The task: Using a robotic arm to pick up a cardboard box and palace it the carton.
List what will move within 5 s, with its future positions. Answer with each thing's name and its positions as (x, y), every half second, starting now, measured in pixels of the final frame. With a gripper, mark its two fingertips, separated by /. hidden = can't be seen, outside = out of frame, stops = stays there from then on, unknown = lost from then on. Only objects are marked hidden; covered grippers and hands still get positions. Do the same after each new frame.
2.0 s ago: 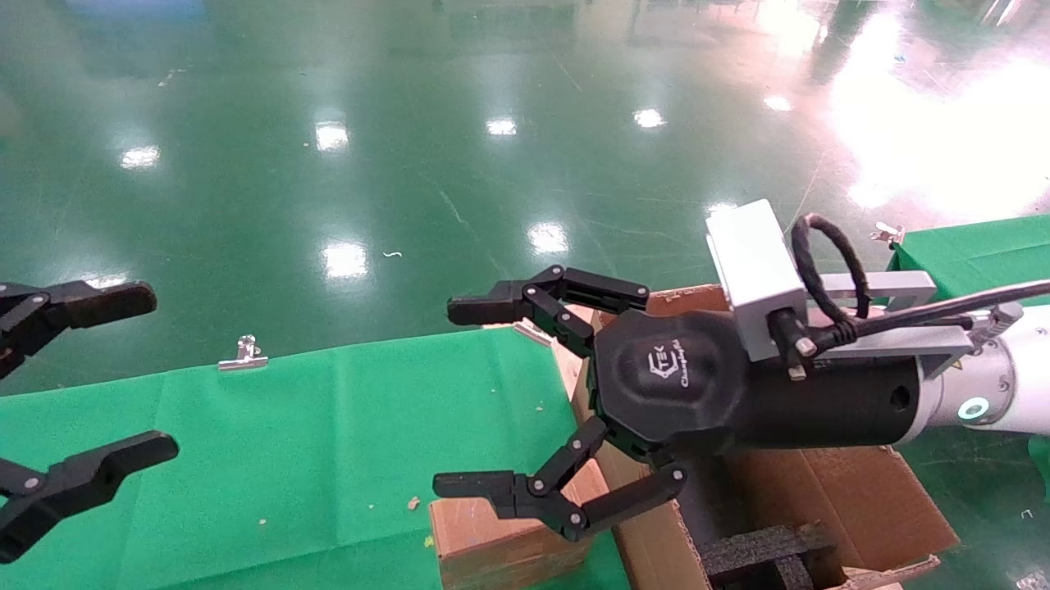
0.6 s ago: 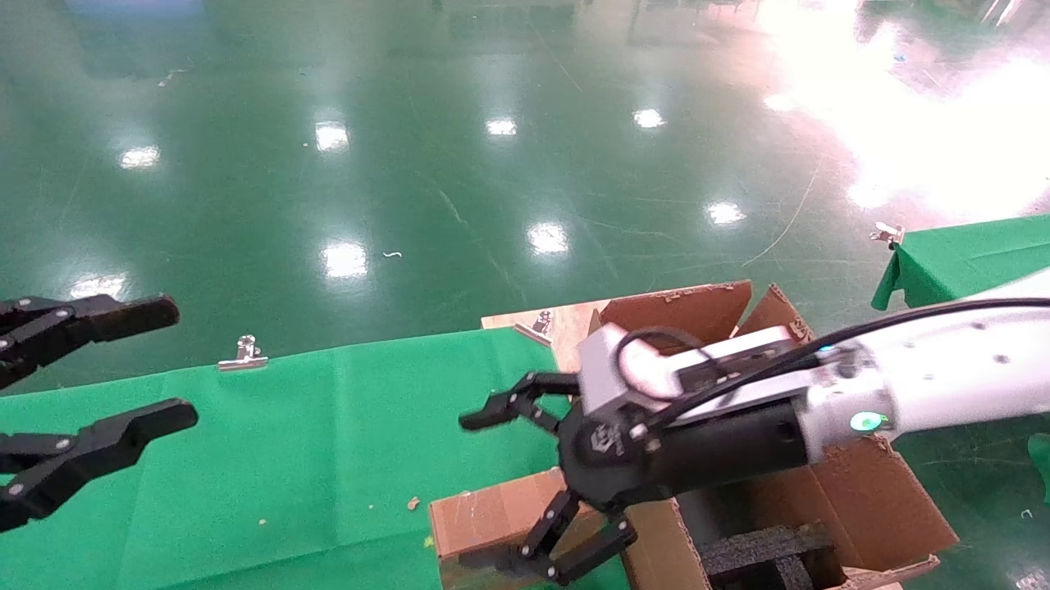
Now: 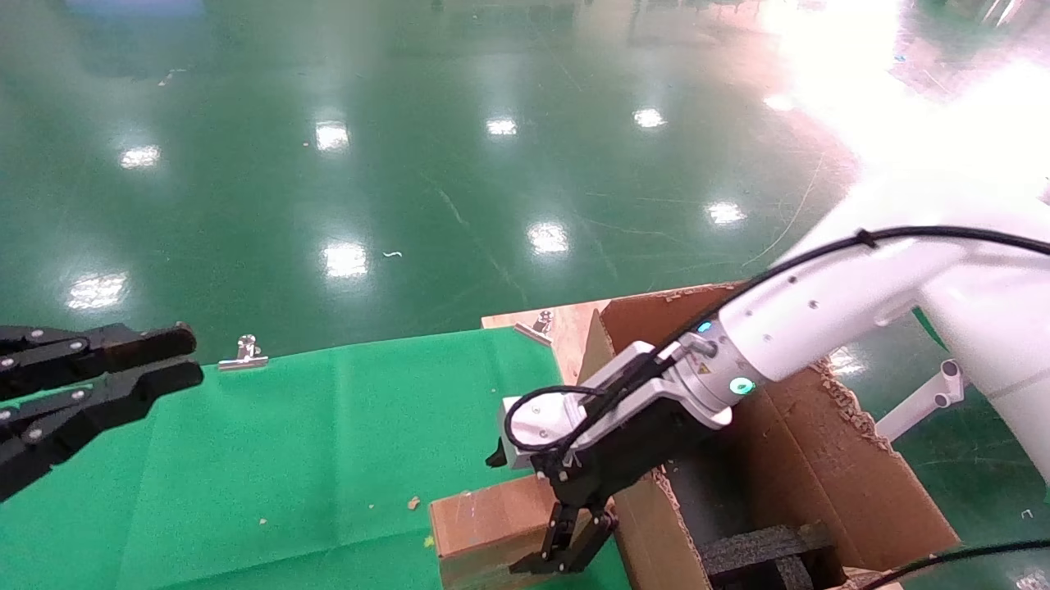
small brown cardboard box: (518, 529) (518, 529) (518, 529) (520, 524) (524, 509) (513, 355) (620, 307) (735, 340) (827, 381) (825, 384) (817, 393)
robot's left gripper: (54, 403)/(47, 363) (54, 387)/(52, 377) (54, 397)/(49, 367) (42, 436)/(27, 341) (20, 467)/(1, 326) stops
robot's right gripper: (513, 561)/(493, 475) (541, 551)/(511, 476) (536, 551)/(507, 478) (527, 544)/(507, 492) (519, 474)/(511, 450) (531, 325)/(525, 306) (655, 287)/(651, 269) (779, 325)/(779, 309) (819, 346)/(826, 338) (838, 353)/(846, 347) (819, 361)/(827, 357)

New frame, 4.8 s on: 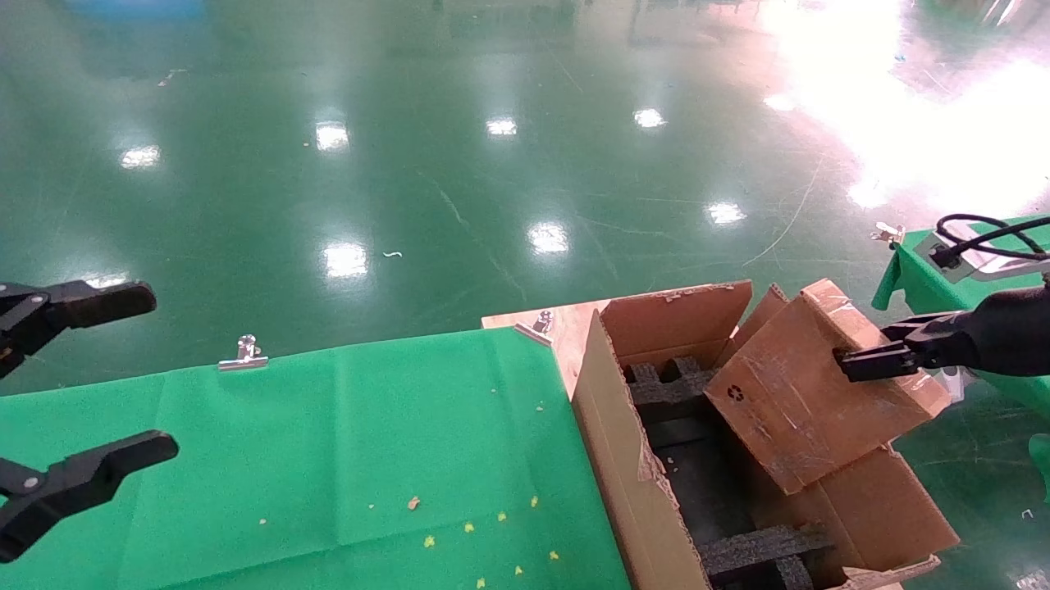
small brown cardboard box: (825, 387) (804, 403) (809, 403) (794, 418) (780, 433) (774, 451) (773, 464) (767, 469) (757, 477) stops
robot's right gripper: (829, 355)/(837, 350) (813, 367)/(822, 364) (809, 370)/(819, 367) (785, 385)/(794, 382) (767, 405)/(776, 402) (764, 436)/(772, 433) (763, 450)/(772, 447) (758, 448)/(769, 444) (752, 440)/(776, 431) (708, 357)/(749, 340) (588, 301)/(632, 277)

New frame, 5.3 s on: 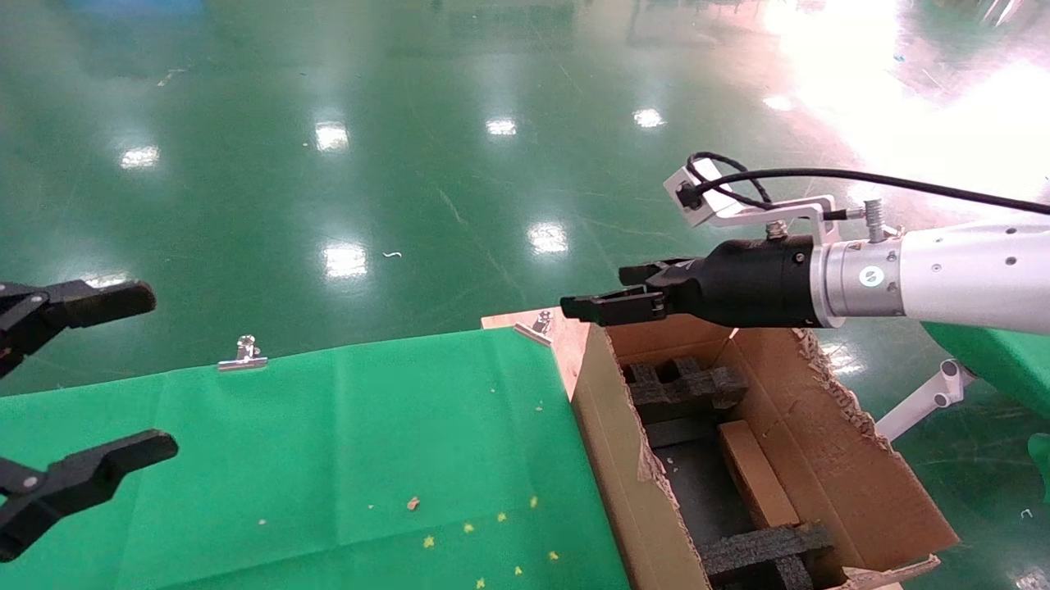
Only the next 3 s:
robot's right gripper: (566, 302)/(610, 277) (508, 328)/(548, 289) (460, 357)/(494, 299) (433, 390)/(460, 307) (439, 443)/(452, 319) (455, 471)/(462, 327) (452, 467)/(459, 326)

